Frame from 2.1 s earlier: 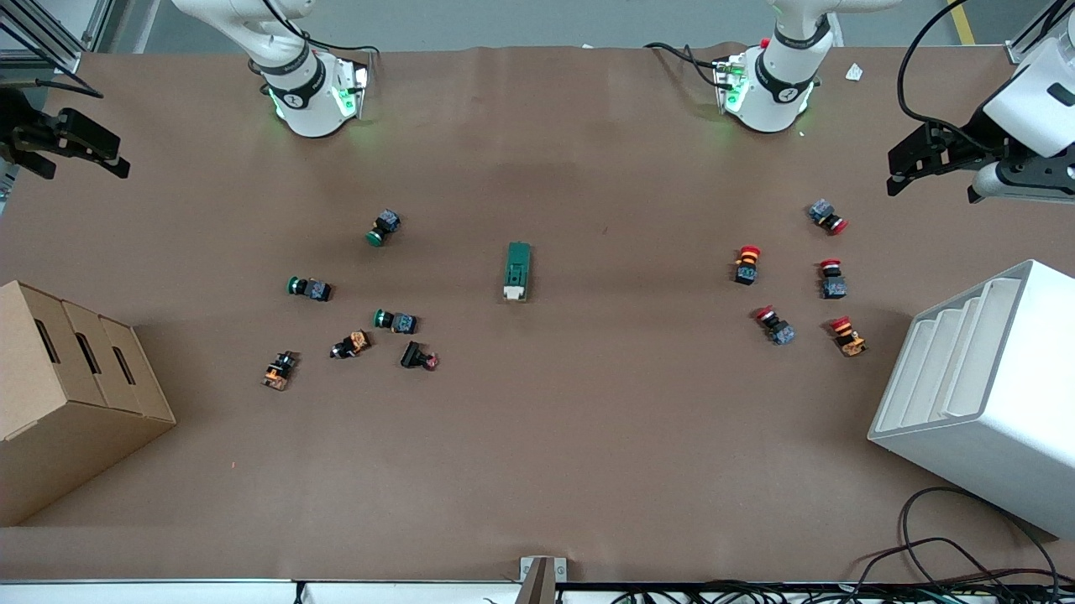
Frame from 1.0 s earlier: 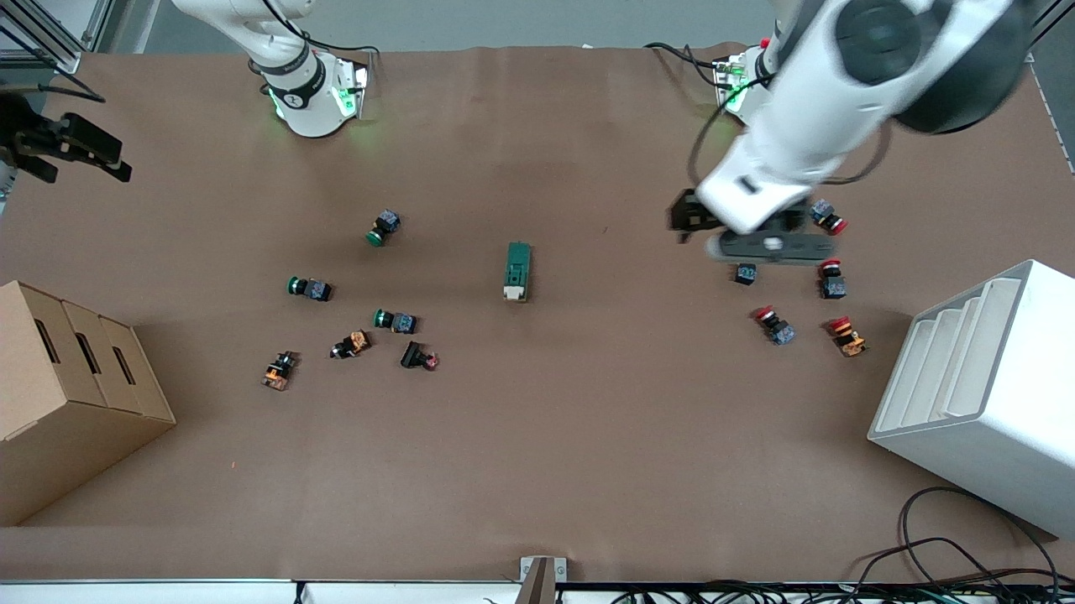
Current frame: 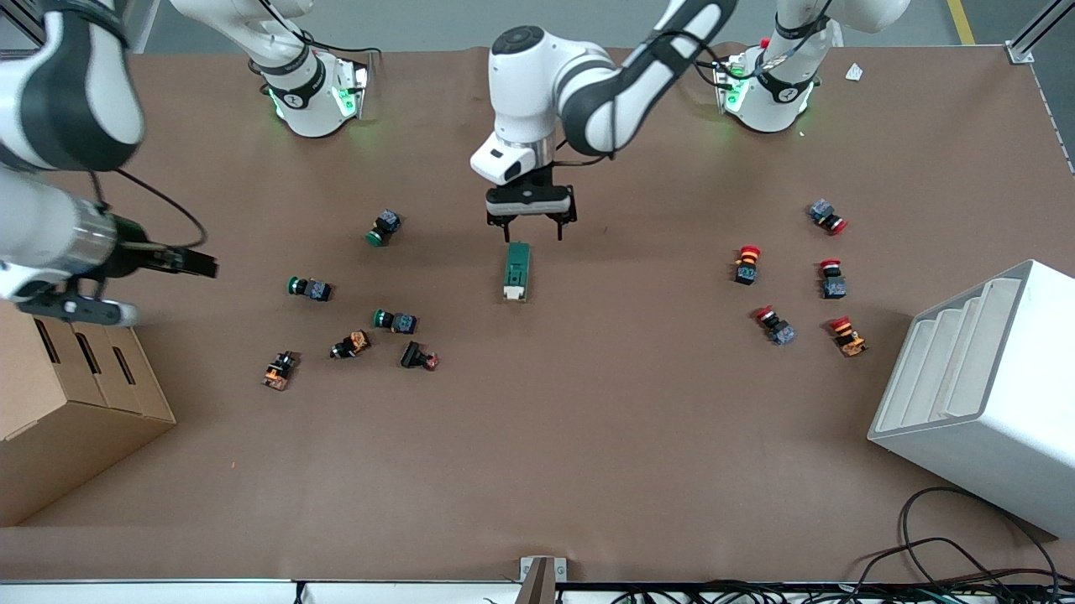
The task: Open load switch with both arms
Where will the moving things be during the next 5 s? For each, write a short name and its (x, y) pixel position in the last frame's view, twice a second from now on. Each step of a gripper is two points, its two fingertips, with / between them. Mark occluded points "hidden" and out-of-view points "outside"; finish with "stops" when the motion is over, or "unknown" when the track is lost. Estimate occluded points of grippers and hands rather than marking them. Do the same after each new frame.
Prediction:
robot's left gripper: (508, 240)/(556, 238) (499, 241)/(543, 237) (499, 248)/(541, 248) (503, 260)/(544, 261) stops
robot's right gripper: (156, 262)/(214, 270) (305, 267)/(346, 299) (434, 268)/(458, 309) (484, 272)/(500, 313) (498, 258)/(513, 298) (493, 241)/(510, 281) (492, 225)/(509, 264) (493, 216)/(511, 256) (494, 213)/(513, 253) stops

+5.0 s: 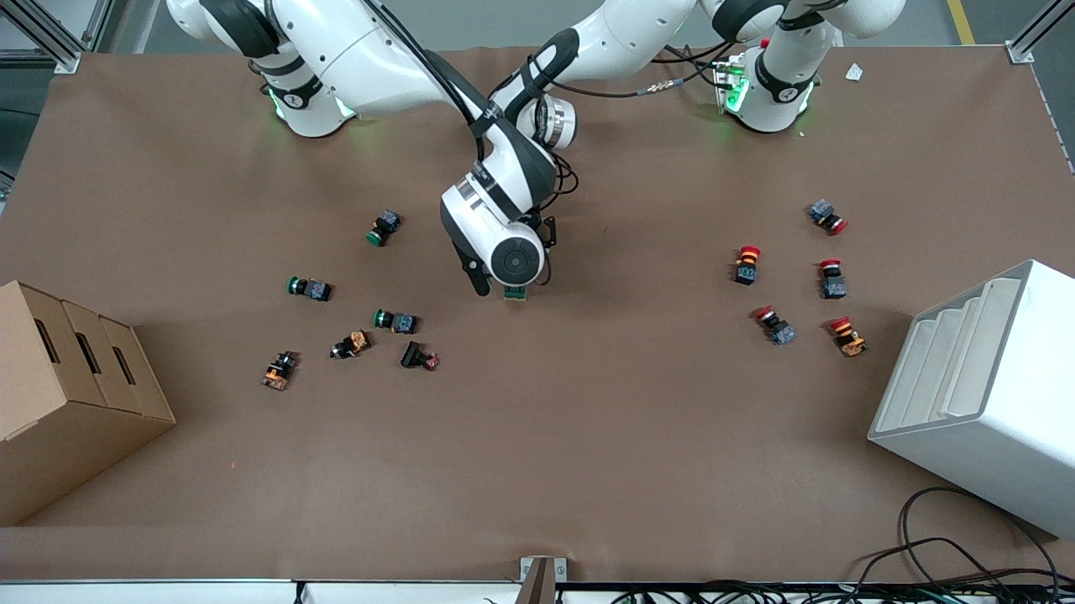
robot's left gripper: (499, 265)/(539, 267) (499, 265)/(539, 267) (496, 266)/(537, 267) (482, 251)/(526, 246) (499, 253)/(551, 243) (598, 278)/(660, 263) (712, 272)/(782, 262) (848, 245)/(923, 244) (882, 219)/(954, 222) (879, 191)/(951, 193) (869, 191)/(940, 193)
robot's right gripper: (500, 213)/(518, 251) (498, 215)/(518, 252) (428, 260)/(465, 291) (305, 302)/(354, 318) (194, 311)/(252, 316) (144, 310)/(206, 311) (116, 300)/(180, 301) (105, 296)/(170, 296) (84, 291)/(152, 291) (93, 277)/(160, 277) (93, 271)/(159, 270)

